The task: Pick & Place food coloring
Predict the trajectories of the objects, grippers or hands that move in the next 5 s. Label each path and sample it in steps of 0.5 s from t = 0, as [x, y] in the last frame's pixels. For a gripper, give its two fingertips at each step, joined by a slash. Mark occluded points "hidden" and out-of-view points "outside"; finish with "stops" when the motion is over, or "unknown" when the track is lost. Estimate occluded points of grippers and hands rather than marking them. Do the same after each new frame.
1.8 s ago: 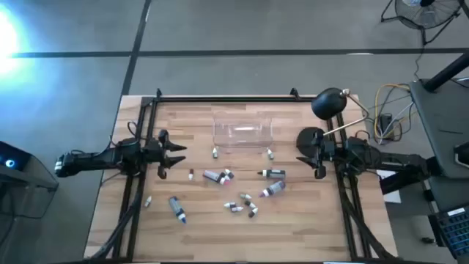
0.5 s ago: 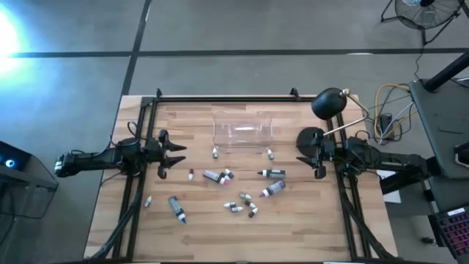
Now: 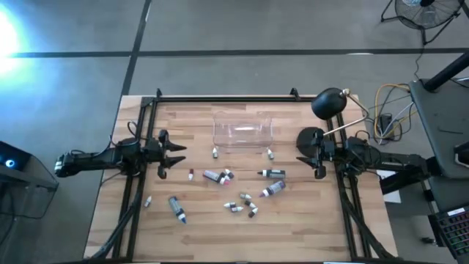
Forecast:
robot's right gripper: [296, 157]/[295, 147] [296, 157]/[295, 147] [296, 157]/[295, 147] [296, 157]/[295, 147] [296, 157]/[295, 147] [296, 157]/[295, 147] [296, 157]/[295, 147] [296, 157]/[295, 147] [296, 157]/[295, 147] [296, 153]/[296, 143] [303, 142]/[302, 134]

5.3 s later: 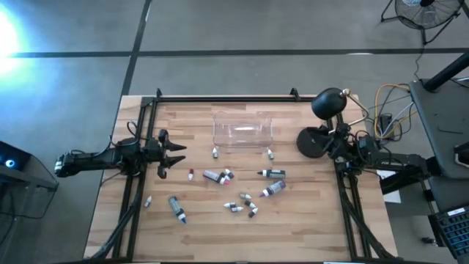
large black-tipped food coloring bottle: [273, 174] [273, 174] [273, 174] [273, 174] [273, 174] [273, 174] hidden hidden hidden [255, 140] [252, 131]
robot's left gripper: [187, 150]/[187, 157] [187, 150]/[187, 157] [187, 150]/[186, 156] [185, 146]/[182, 146] [185, 146]/[182, 146] [185, 154]/[181, 154] [184, 156]/[181, 156] [184, 156]/[181, 156] [184, 156]/[181, 156] [185, 151]/[182, 152] [184, 141]/[183, 142]
robot's right gripper: [309, 132]/[306, 129] [310, 131]/[305, 130] [293, 149]/[290, 150] [286, 164]/[288, 159] [275, 171]/[277, 163] [267, 176]/[269, 167] [264, 179]/[264, 170] [266, 181]/[266, 171] [260, 176]/[262, 170] [250, 125]/[255, 120] [239, 128]/[243, 124]

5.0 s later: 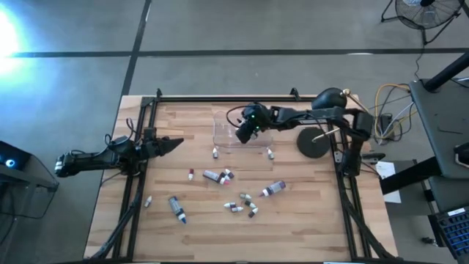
large black-tipped food coloring bottle: [252, 131] [239, 133] [236, 134] [234, 134] [228, 121] [214, 129] [208, 140] [208, 142] [209, 144] stops
robot's left gripper: [184, 141]/[183, 142] [185, 142]/[184, 143] [186, 145]/[185, 145] [186, 147]/[186, 147] [187, 147]/[186, 147] [186, 145]/[185, 145] [187, 146]/[187, 146] [191, 143]/[193, 145] [198, 143]/[200, 145] [202, 140]/[204, 143] [203, 140]/[204, 142]
robot's right gripper: [239, 128]/[243, 124] [227, 134]/[230, 130] [225, 137]/[229, 132] [227, 138]/[231, 133] [223, 123]/[226, 120] [208, 129]/[209, 126] [203, 143]/[205, 140] [204, 145]/[206, 142] stops

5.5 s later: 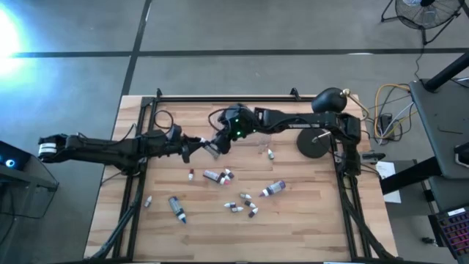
large black-tipped food coloring bottle: [210, 147] [216, 141] [220, 136] [227, 133] [234, 136] [234, 136] [233, 136] [232, 135] [231, 134] [230, 132] [229, 129]
robot's left gripper: [202, 139]/[204, 141] [217, 123]/[218, 128] [217, 132]/[218, 136] [216, 133]/[219, 139] [205, 129]/[208, 135] [192, 135]/[196, 139] stops
robot's right gripper: [212, 141]/[217, 134] [240, 115]/[247, 108] [240, 123]/[247, 115] [237, 125]/[244, 117] [234, 141]/[237, 132] [244, 140]/[244, 133] [239, 137]/[239, 130] [230, 135]/[237, 133] [228, 133]/[235, 131] [229, 137]/[235, 134] [225, 123]/[228, 121]

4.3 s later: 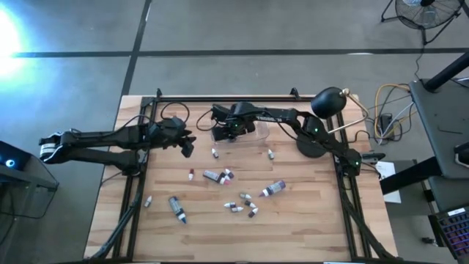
large black-tipped food coloring bottle: [231, 133] [229, 129] hidden hidden hidden hidden hidden [218, 127] [215, 130] [218, 132] [218, 133]
robot's left gripper: [192, 132]/[196, 137] [192, 132]/[196, 137] [199, 124]/[202, 128] [199, 112]/[201, 114] [206, 106]/[208, 107] [209, 106]/[211, 106] [209, 105]/[210, 106] [215, 115]/[216, 117] [219, 125]/[220, 129] stops
robot's right gripper: [227, 136]/[235, 134] [226, 130]/[231, 128] [223, 124]/[225, 120] [219, 125]/[222, 121] [215, 121]/[218, 118] [213, 121]/[217, 118] [219, 123]/[226, 117] [242, 120]/[251, 110] [243, 115]/[253, 106] [241, 118]/[250, 110] [241, 118]/[250, 110]

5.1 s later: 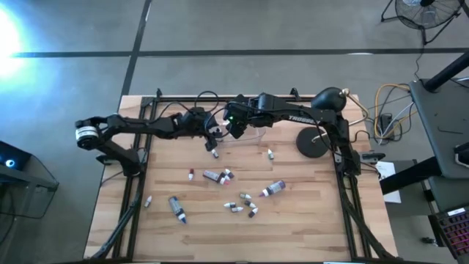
large purple-tipped food coloring bottle: [273, 188] [273, 188] [273, 188] [273, 188] hidden hidden hidden [238, 126] stops
robot's left gripper: [218, 125]/[221, 132] [205, 124]/[208, 131] [190, 143]/[193, 150] [188, 148]/[190, 155] [187, 146]/[190, 152] [187, 144]/[190, 150] stops
robot's right gripper: [241, 118]/[250, 110] [239, 132]/[245, 121] [272, 178]/[269, 168] [270, 201]/[266, 190] [266, 197]/[263, 187] [267, 194]/[265, 188] [245, 140]/[249, 135] [244, 112]/[246, 111] [236, 117]/[242, 114] [239, 120]/[237, 112] [238, 127]/[237, 119]

